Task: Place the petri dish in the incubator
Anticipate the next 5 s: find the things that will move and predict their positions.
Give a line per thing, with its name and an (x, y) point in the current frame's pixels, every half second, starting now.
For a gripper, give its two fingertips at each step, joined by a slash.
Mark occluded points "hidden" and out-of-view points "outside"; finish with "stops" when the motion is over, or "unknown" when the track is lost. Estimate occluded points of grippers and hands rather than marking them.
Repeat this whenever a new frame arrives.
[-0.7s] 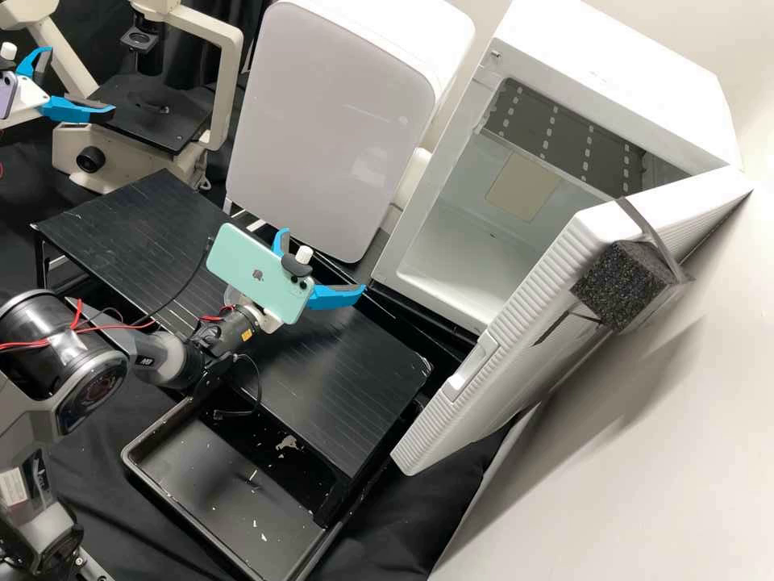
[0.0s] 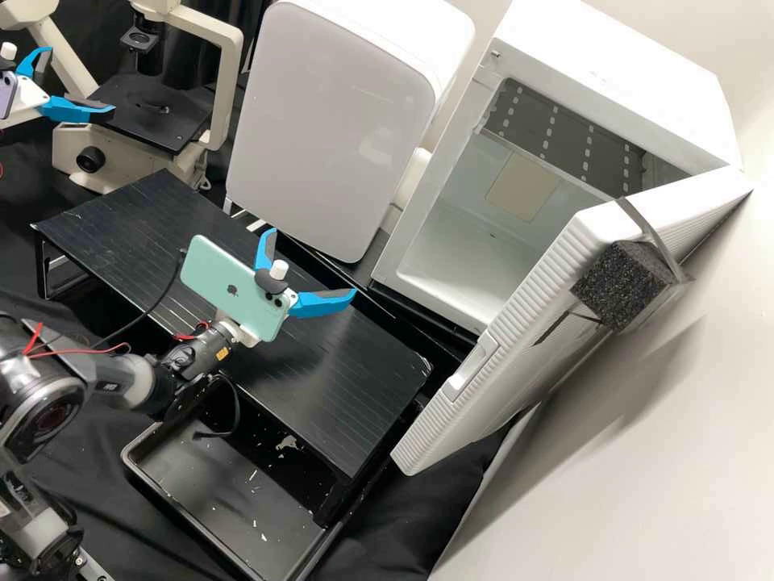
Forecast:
clear petri dish: hidden hidden (258, 300) (258, 300) (258, 300) (259, 300) (260, 300) (293, 297) (374, 290) (456, 286) (478, 281)
right gripper: (276, 229)/(356, 289) (239, 243)/(324, 303) (219, 258)/(305, 317) (225, 269)/(308, 328) (231, 271)/(311, 329) (233, 271)/(305, 321) (235, 270)/(300, 314) (269, 267)/(328, 308) (354, 259)/(409, 304) (438, 254)/(489, 304) (472, 251)/(513, 302)

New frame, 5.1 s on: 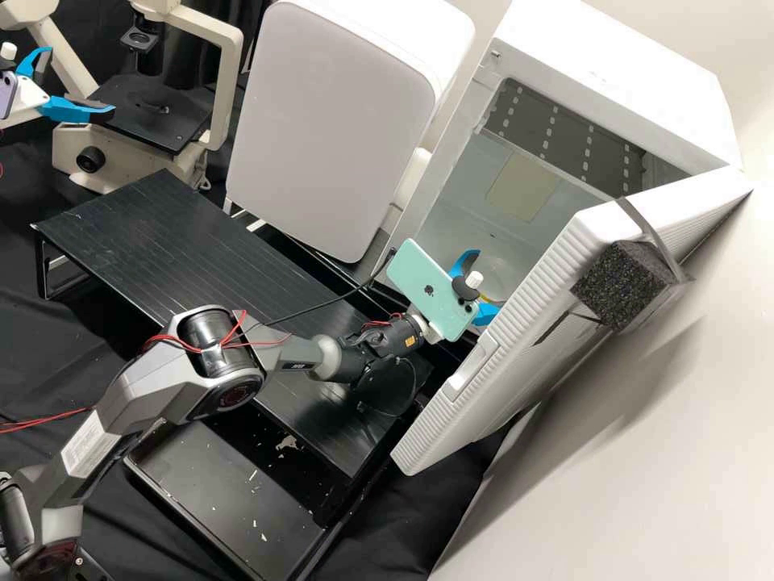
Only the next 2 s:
right gripper: (479, 251)/(518, 301) (476, 248)/(520, 296) (472, 245)/(522, 294) (455, 245)/(517, 309) (424, 254)/(496, 327)

